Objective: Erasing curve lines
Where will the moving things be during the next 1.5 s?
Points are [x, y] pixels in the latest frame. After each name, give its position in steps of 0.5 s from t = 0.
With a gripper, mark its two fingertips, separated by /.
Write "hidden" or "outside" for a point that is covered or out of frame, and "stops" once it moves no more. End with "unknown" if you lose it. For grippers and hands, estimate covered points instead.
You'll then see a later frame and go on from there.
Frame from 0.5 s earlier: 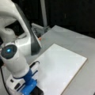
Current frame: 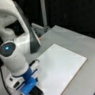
gripper: [26, 93]/[36, 82] [24, 85]/[36, 75] [21, 80]/[33, 69] [21, 72]/[33, 62]

